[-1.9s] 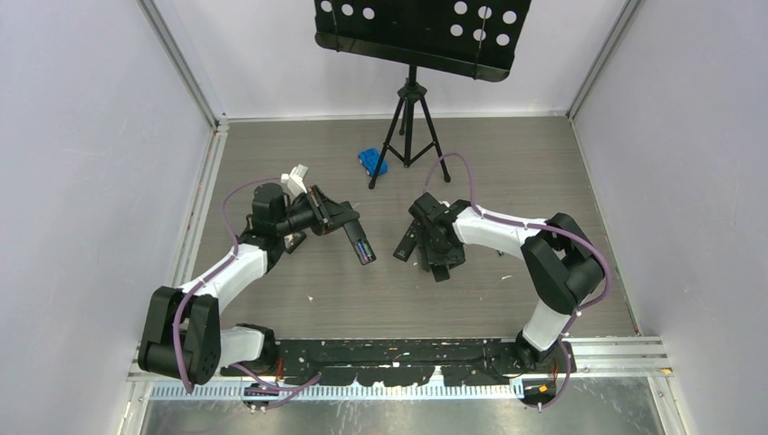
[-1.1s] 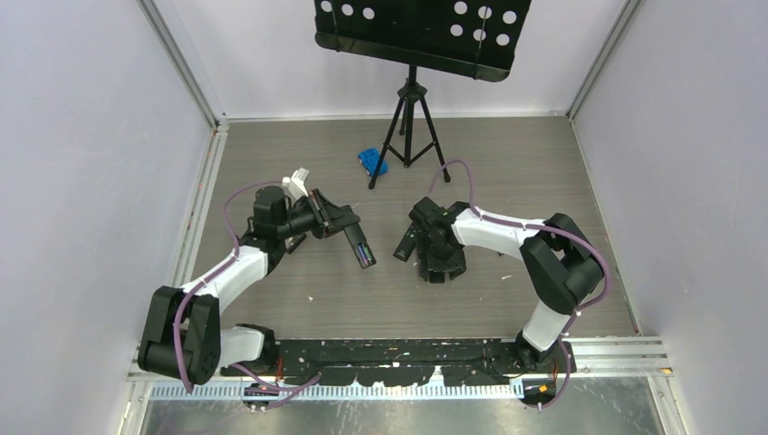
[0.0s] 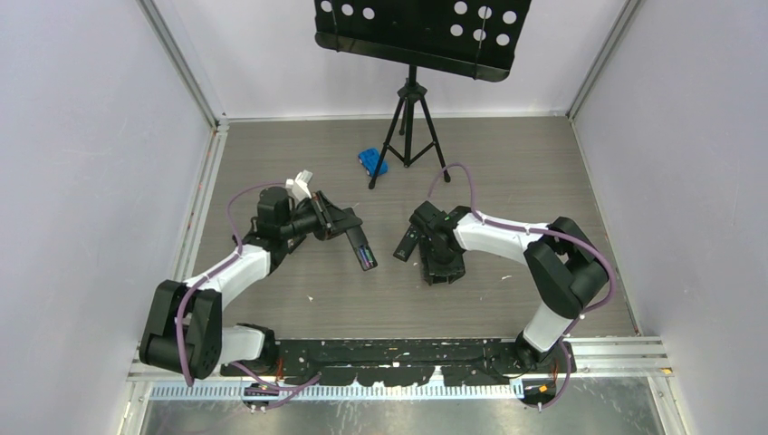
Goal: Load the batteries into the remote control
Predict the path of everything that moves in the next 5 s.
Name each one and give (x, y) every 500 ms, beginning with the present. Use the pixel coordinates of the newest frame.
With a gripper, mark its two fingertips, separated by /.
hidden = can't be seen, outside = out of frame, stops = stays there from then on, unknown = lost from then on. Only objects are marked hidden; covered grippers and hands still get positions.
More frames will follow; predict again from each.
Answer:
black remote control with batteries: (358, 239) (360, 240) (362, 241) (371, 245) (381, 248) (391, 253) stops
black battery cover: (440, 270) (440, 270) (440, 270) (440, 270) (436, 270) (411, 267) (401, 271) stops
robot's left gripper: (359, 222)/(361, 221) (361, 224)/(363, 222) (364, 225)/(365, 224) (367, 226)/(369, 224) (386, 234)/(387, 232) (396, 239)/(398, 237) stops
robot's right gripper: (433, 283)/(451, 281) (433, 283)/(452, 281) (433, 280)/(453, 277) (433, 273)/(446, 271) (433, 272)/(446, 270) (408, 272)/(421, 268) (396, 273)/(408, 270) (395, 274)/(408, 271) (395, 276)/(407, 273) stops

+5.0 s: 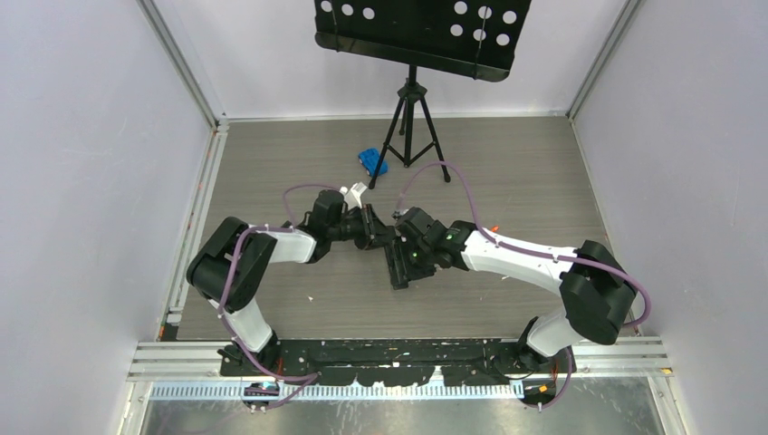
black remote control with batteries: (394, 258) (394, 256) (394, 253) (394, 252) (393, 249) (390, 234) (390, 223) (388, 231) (385, 240) (391, 234) (439, 213)
black battery cover: (398, 276) (397, 274) (397, 271) (398, 271) (396, 269) (397, 255) (400, 246) (396, 257) (389, 266) (392, 258) (438, 231)
robot's left gripper: (399, 241)/(401, 240) (400, 240)/(401, 239) (400, 239)/(401, 238) (401, 238)/(402, 237) (397, 234)/(399, 232) (393, 216)/(394, 214) (389, 197)/(389, 194) (392, 208)/(392, 207) (394, 220)/(394, 220) (386, 221)/(395, 219) (343, 228)/(372, 224)
robot's right gripper: (395, 280)/(408, 277) (394, 277)/(406, 275) (393, 274)/(406, 272) (389, 265)/(405, 262) (387, 261)/(413, 255) (397, 246)/(414, 253) (389, 228)/(391, 232) (376, 233)/(384, 235) (378, 256)/(382, 252) (381, 247)/(383, 246) (453, 215)/(456, 216)

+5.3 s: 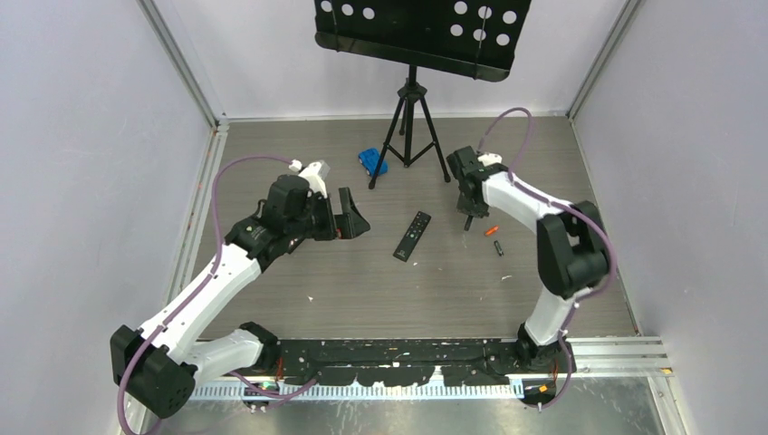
slim black remote control: (412, 236) (412, 236) (412, 236) (412, 236) (412, 236) (411, 234) (409, 232) (410, 238) (415, 238) (423, 222) (428, 211)
robot's left gripper: (339, 227)/(369, 225) (337, 230)/(367, 229) (336, 231)/(367, 229) (336, 232)/(367, 229) (343, 232)/(373, 230) (394, 220)/(414, 226) (404, 228)/(419, 236) (407, 232)/(417, 237) (406, 238)/(417, 237) (425, 220)/(430, 213) (430, 211)/(433, 203)
robot's right gripper: (471, 213)/(475, 214) (470, 210)/(474, 210) (468, 210)/(481, 210) (467, 208)/(477, 208) (453, 207)/(471, 210) (450, 240)/(467, 247) (449, 247)/(465, 254) (442, 244)/(457, 252) (420, 248)/(436, 261) (414, 227)/(422, 244) (413, 222)/(416, 230)

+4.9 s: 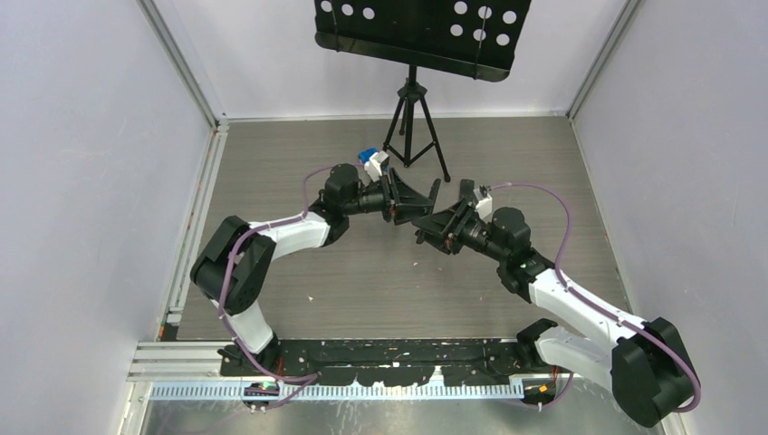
slim black remote control: (428, 211) (425, 212) (414, 221) (400, 228) (396, 233) (403, 205) (409, 183) (408, 180) (404, 197) stops
black battery cover: hidden hidden hidden (388, 252) (384, 257) (399, 231) hidden (414, 208) (416, 223) stops
robot's left gripper: (430, 212)/(433, 203) (427, 212)/(434, 201) (420, 223)/(425, 219) (409, 232)/(411, 232) (407, 236)/(407, 237) (414, 208)/(413, 207) (422, 181)/(419, 177) (424, 178)/(416, 171) (411, 180)/(409, 170) (408, 198)/(409, 196) (407, 190)/(408, 189)
robot's right gripper: (413, 223)/(416, 231) (409, 224)/(415, 231) (401, 228)/(416, 240) (416, 208)/(429, 220) (410, 203)/(419, 209) (413, 204)/(416, 214) (403, 202)/(399, 212) (406, 195)/(402, 198) (405, 219)/(406, 219) (402, 229)/(404, 229) (396, 211)/(399, 216)

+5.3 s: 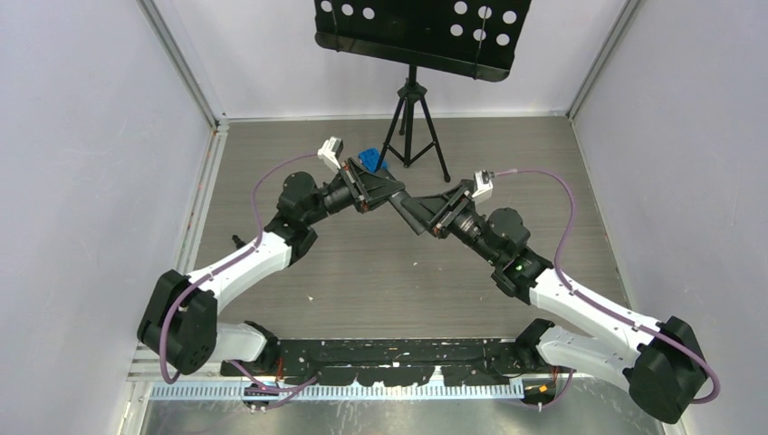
slim black remote control: (401, 201) (396, 200) (391, 200) (387, 200) (382, 200) (377, 200) (372, 211) (374, 226) (376, 227) (377, 220) (376, 210)
black battery cover: (419, 222) (413, 226) (407, 230) (401, 234) (394, 239) (388, 243) stops
robot's left gripper: (403, 186)/(403, 184) (401, 189)/(401, 186) (393, 193)/(394, 190) (380, 182)/(381, 179) (376, 184)/(377, 181) (372, 184)/(374, 182) (367, 194)/(370, 192) (374, 214)/(376, 215) (385, 219)/(385, 221) (385, 208)/(385, 210) (384, 200)/(384, 201)
robot's right gripper: (403, 201)/(405, 206) (407, 208)/(408, 210) (407, 213)/(408, 215) (405, 212)/(406, 215) (402, 217)/(406, 222) (401, 229)/(405, 234) (415, 236)/(425, 243) (439, 228)/(452, 235) (394, 257)/(402, 252) (380, 255)/(381, 253) (374, 247)/(380, 243)

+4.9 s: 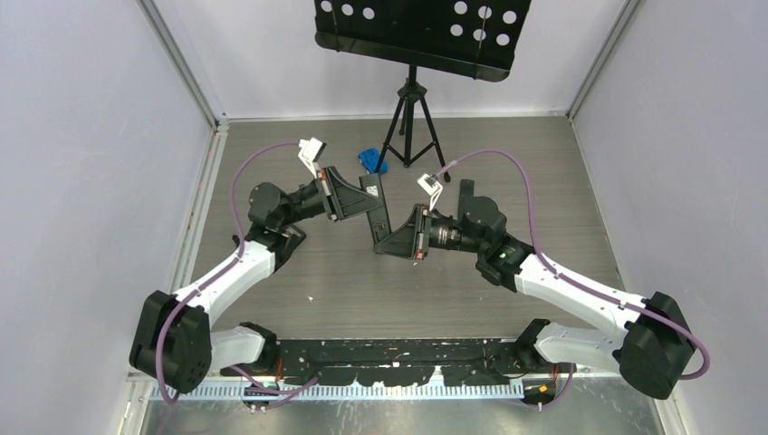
slim black remote control: (377, 210) (365, 216) (353, 221) (353, 221) (352, 225) (350, 226) (349, 227) (347, 228) stops
orange battery: hidden hidden hidden (491, 231) (490, 230) (481, 233) (473, 237) (464, 241) (456, 245) (447, 249) (438, 253)
robot's left gripper: (384, 200)/(383, 200) (361, 200)/(363, 199) (355, 211)/(358, 210) (354, 210)/(357, 210) (354, 213)/(356, 213) (353, 216)/(355, 216) (352, 221)/(355, 221) (350, 221)/(353, 220) (346, 220)/(349, 219) stops
robot's right gripper: (375, 246)/(376, 245) (433, 211)/(450, 217) (489, 233)/(503, 241) (487, 226)/(498, 231) (491, 228)/(493, 229) (459, 242)/(459, 242) (438, 257)/(443, 264) (433, 221)/(452, 226) (425, 250)/(437, 236) (418, 247)/(423, 232) (426, 242)/(431, 230)

